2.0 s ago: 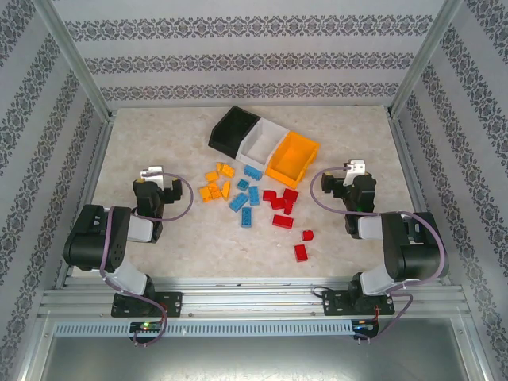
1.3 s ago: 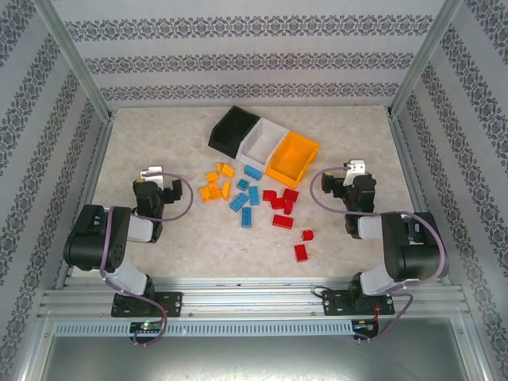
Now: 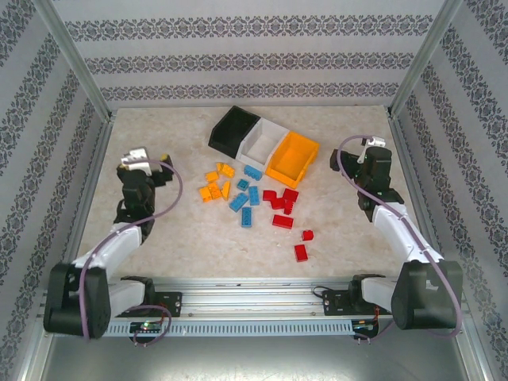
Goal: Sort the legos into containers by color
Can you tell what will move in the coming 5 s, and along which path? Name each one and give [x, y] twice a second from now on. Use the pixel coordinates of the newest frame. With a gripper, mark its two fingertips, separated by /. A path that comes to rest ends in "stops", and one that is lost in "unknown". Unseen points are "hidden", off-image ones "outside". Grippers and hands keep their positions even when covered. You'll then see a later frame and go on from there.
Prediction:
small red brick: [307, 235] [307, 235] [307, 235] [307, 235] [308, 233] [309, 230] [304, 196] [296, 165] [290, 169] [287, 167] [287, 164]
robot's left gripper: [132, 162]/[162, 156] [169, 179]/[197, 174] [200, 217]/[225, 215] [200, 221]/[224, 217] [199, 221]/[223, 217] [199, 221]/[223, 217] [199, 221]/[223, 217] [195, 226]/[219, 221] [194, 228]/[219, 224] [196, 228]/[220, 224] [201, 225]/[224, 221]
robot's right gripper: [339, 152]/[366, 160] [306, 185]/[331, 192] [298, 228]/[318, 229] [299, 233]/[315, 234] [300, 233]/[311, 234] [303, 232]/[311, 233] [305, 188]/[313, 189] [289, 160]/[297, 162] [286, 164]/[294, 165] [287, 158]/[300, 160] [299, 198]/[317, 199]

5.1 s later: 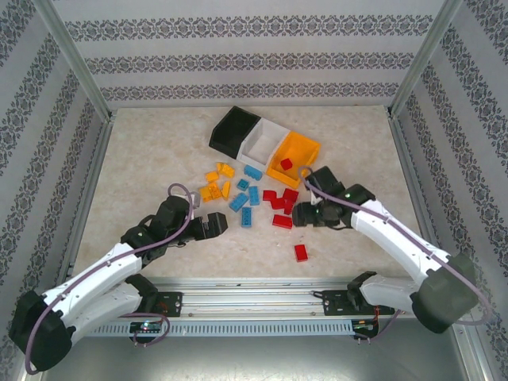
medium red brick: [301, 252] [301, 252] [301, 252] hidden hidden hidden hidden [288, 168] hidden [293, 173] [293, 173]
robot's left gripper: [203, 226]/[226, 222] [206, 230]/[228, 225] [206, 229]/[227, 223] [205, 230]/[226, 225] [205, 230]/[226, 224] [203, 232]/[225, 226] [200, 232]/[224, 228] [223, 223]/[248, 229] [229, 224]/[249, 231] [238, 220]/[255, 225] [243, 219]/[253, 222]
robot's right gripper: [298, 218]/[317, 218] [294, 252]/[313, 250] [293, 254]/[308, 253] [295, 255]/[305, 254] [295, 243]/[303, 243] [294, 173]/[301, 175] [283, 164]/[290, 165] [280, 170]/[293, 171] [292, 169]/[306, 171] [299, 213]/[313, 214] [298, 214]/[311, 216]

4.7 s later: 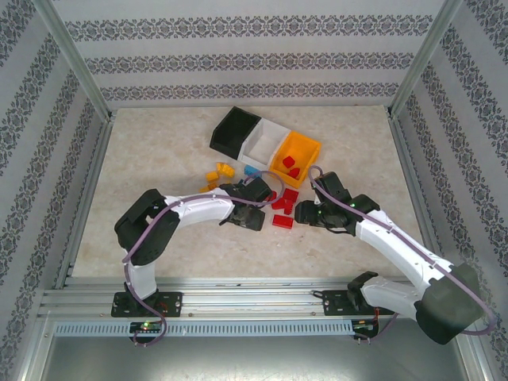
robot's left gripper: [239, 218]/[256, 223] [244, 219]/[251, 221] [241, 210]/[249, 212] [257, 154]/[264, 156] [263, 148]/[270, 150] [254, 149]/[263, 151] [255, 148]/[267, 151] [244, 163]/[256, 166] [226, 207]/[238, 212] [233, 201]/[246, 206] [234, 198]/[247, 204]
robot's right gripper: [299, 214]/[313, 217] [299, 217]/[312, 219] [293, 223]/[306, 226] [290, 209]/[301, 213] [288, 199]/[299, 203] [288, 200]/[299, 204] [288, 201]/[299, 205] [286, 206]/[298, 209] [285, 212]/[297, 215] stops

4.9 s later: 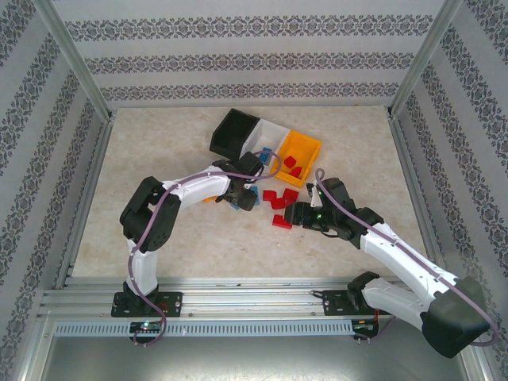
long blue brick: [239, 202] [244, 190] [248, 178] [253, 167] hidden hidden [262, 153] stops
robot's left gripper: [235, 198]/[247, 204] [231, 196]/[244, 202] [236, 200]/[241, 203] [249, 162]/[255, 164] [263, 147]/[268, 149] [257, 145]/[265, 149] [251, 147]/[262, 152] [207, 186]/[225, 191] [195, 208]/[215, 210] [195, 209]/[216, 211] [196, 212]/[217, 214]
robot's right gripper: [285, 214]/[298, 217] [285, 216]/[298, 219] [285, 216]/[298, 219] [286, 217]/[298, 220] [285, 214]/[297, 217] [284, 215]/[297, 218] [287, 216]/[302, 219] [274, 223]/[299, 225] [272, 221]/[296, 223] [278, 219]/[294, 221] [286, 185]/[302, 188]

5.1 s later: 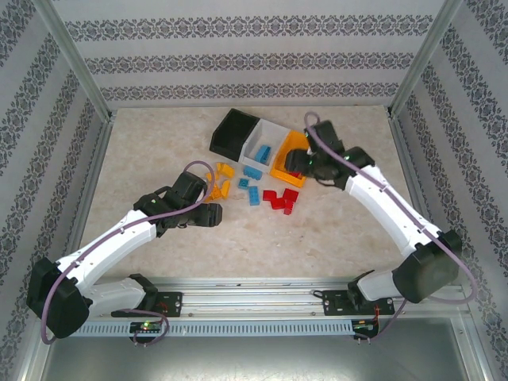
long red brick: hidden [298, 149] [298, 154] [298, 160] hidden hidden [298, 160] stops
small yellow brick: [205, 194] [205, 194] [205, 194] [205, 194] hidden hidden [203, 194] [197, 189] [207, 206] [211, 216] [212, 221]
long yellow brick: [214, 190] [214, 190] [214, 190] [214, 190] [214, 190] [213, 190] [211, 190] [206, 184] [217, 201] [226, 211] [233, 217]
robot's left gripper: [196, 212]/[217, 214] [196, 212]/[217, 214] [193, 212]/[214, 213] [189, 213]/[211, 211] [192, 197]/[211, 194] [196, 197]/[213, 193] [197, 195]/[207, 193] [193, 191]/[200, 189] [202, 198]/[210, 196] [209, 217]/[221, 216] [207, 221]/[219, 220]
robot's right gripper: [290, 164]/[307, 168] [291, 146]/[307, 150] [289, 148]/[307, 153] [291, 143]/[313, 148] [274, 192]/[296, 194] [273, 196]/[294, 199] [268, 202]/[288, 205] [257, 205]/[276, 207] [248, 204]/[266, 207] [248, 206]/[265, 209] [246, 210]/[263, 212]

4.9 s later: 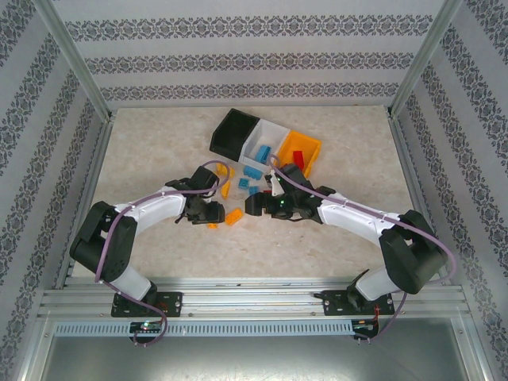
small yellow brick: [212, 221] hidden hidden hidden [238, 143] stops
robot's left gripper: [208, 220]/[220, 219] [207, 222]/[215, 222] [211, 164]/[219, 163] [231, 141]/[238, 140] [228, 139]/[242, 138] [215, 180]/[230, 183] [221, 213]/[236, 221] [227, 214]/[240, 222] [229, 215]/[236, 219] [226, 143]/[234, 145] [236, 134]/[243, 135]
robot's right gripper: [246, 209]/[264, 212] [244, 214]/[262, 217] [242, 215]/[260, 218] [238, 211]/[257, 213] [237, 211]/[256, 214] [250, 218]/[269, 220] [267, 233]/[285, 235] [270, 232]/[287, 234] [268, 232]/[286, 235] [257, 216]/[275, 215] [252, 211]/[271, 209]

